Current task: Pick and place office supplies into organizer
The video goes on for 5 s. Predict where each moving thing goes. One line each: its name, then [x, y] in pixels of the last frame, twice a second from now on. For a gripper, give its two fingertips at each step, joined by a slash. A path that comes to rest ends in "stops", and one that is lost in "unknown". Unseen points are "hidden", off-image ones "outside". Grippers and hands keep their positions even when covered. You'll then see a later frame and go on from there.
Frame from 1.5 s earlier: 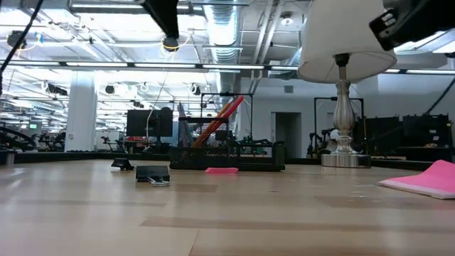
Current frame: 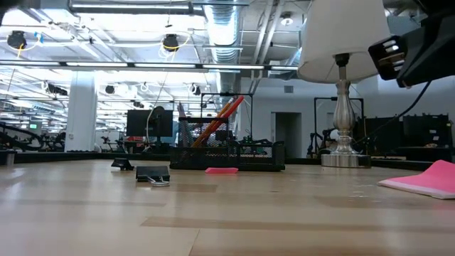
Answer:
yellow pencil: hidden hidden hidden hidden [13, 191] [69, 197] [138, 199] [156, 196] stops
robot's left gripper: outside outside outside outside outside [23, 110]/[25, 107] [6, 91]/[12, 96] outside [26, 77]/[32, 82] [40, 97]/[46, 105] [36, 107]/[37, 108]
robot's right gripper: [402, 83]/[400, 84] [366, 86]/[365, 86] [354, 84]/[353, 85] [354, 85]/[354, 85] [357, 85]/[356, 85] [357, 90]/[357, 91] [363, 119]/[362, 119] [366, 131]/[365, 131] [365, 127]/[363, 127] [365, 123]/[364, 123] [365, 123]/[364, 123]

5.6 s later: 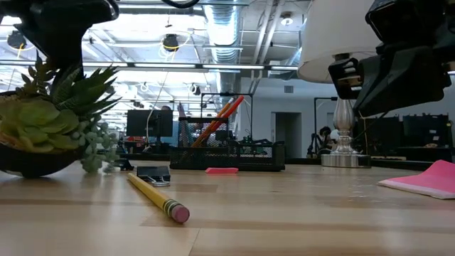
robot's left gripper: [76, 80]/[76, 80] [35, 81]/[35, 81] [48, 103]/[48, 104] [67, 88]/[77, 93] [59, 94]/[70, 100] [80, 58]/[92, 58] [155, 27]/[162, 14] [239, 51]/[236, 32] [199, 100]/[167, 80] [204, 111]/[183, 96] [201, 114]/[184, 97]
robot's right gripper: [360, 113]/[358, 113] [364, 112]/[362, 112] [363, 112]/[361, 112] [363, 112]/[361, 112] [368, 111]/[367, 111] [377, 101]/[375, 101] [423, 20]/[420, 21] outside [327, 34]/[327, 34] [269, 103]/[269, 103] [248, 132]/[249, 132]

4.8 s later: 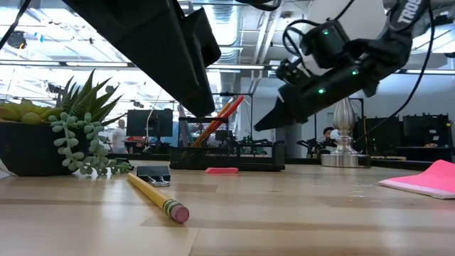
black mesh desk organizer: [226, 147] [227, 147] [228, 147] [229, 147] [229, 147] [230, 147] [231, 147] [232, 147] [233, 147] [237, 147] [242, 148]
robot's left gripper: [205, 110]/[187, 94] [199, 116]/[182, 99] [200, 116]/[185, 99] [200, 116]/[185, 99] [201, 116]/[187, 99] [202, 116]/[190, 99] [202, 116]/[190, 99] [201, 117]/[190, 99] [209, 111]/[200, 90] stops
robot's right gripper: [256, 127]/[256, 127] [251, 135]/[253, 134] [260, 142]/[261, 140] [258, 141]/[260, 137] [262, 144]/[262, 143] [255, 134]/[255, 133] [270, 147]/[268, 140] [279, 153]/[275, 144] [282, 156]/[278, 147] [291, 158]/[284, 149] [308, 148]/[297, 137]

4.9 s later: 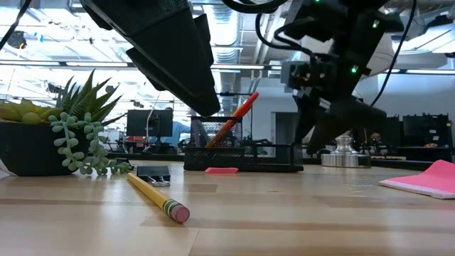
yellow pencil: [156, 196] [156, 196] [132, 199] [107, 201] [82, 203] [80, 204] [85, 203] [78, 203] [73, 203] [48, 202] [176, 117]
robot's left gripper: [211, 109]/[201, 89] [203, 113]/[191, 95] [172, 112]/[130, 107] [202, 241]/outside [179, 150]/[130, 157] [78, 142]/outside [109, 198]/[17, 216] [95, 238]/outside [70, 243]/outside [61, 248]/[50, 251] [244, 109]/[244, 109]
robot's right gripper: [309, 152]/[298, 141] [309, 124]/[298, 119] outside/[454, 29] outside outside outside outside outside outside outside outside

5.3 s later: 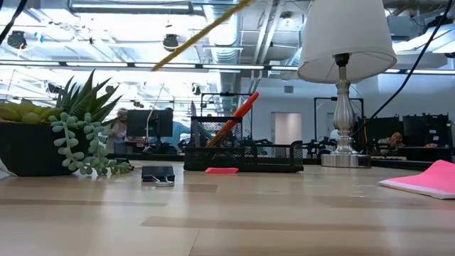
yellow pencil: [204, 32] [199, 22] [205, 23] [250, 59] [253, 76] [279, 154] [283, 158] [287, 161] stops
robot's left gripper: outside outside outside [269, 32]/[269, 32] outside [246, 17]/[246, 17] [252, 34]/[252, 34] [258, 84]/[258, 84] [283, 70]/[286, 68] outside outside
robot's right gripper: outside outside outside outside outside outside outside outside outside/[429, 73] [336, 115]/[318, 106] [296, 164]/[285, 155]

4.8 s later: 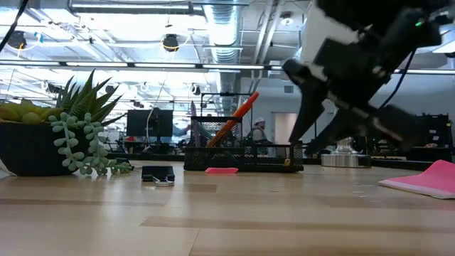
yellow pencil: [288, 163] [285, 163] [297, 149] [265, 48] [240, 97] [231, 117] [229, 122] stops
black mesh desk organizer: [242, 148] [242, 148] [270, 149] stops
robot's left gripper: outside outside outside outside outside outside outside outside [240, 99]/[246, 98] [223, 145]/[229, 148] [230, 103]/[233, 104]
robot's right gripper: [305, 153]/[292, 142] [284, 175]/[274, 164] [270, 148]/[268, 146] [255, 4]/[255, 5] [229, 54]/[229, 54] [220, 91]/[222, 91] outside outside outside/[408, 11] [454, 8]/[431, 22] [453, 14]/[430, 28]

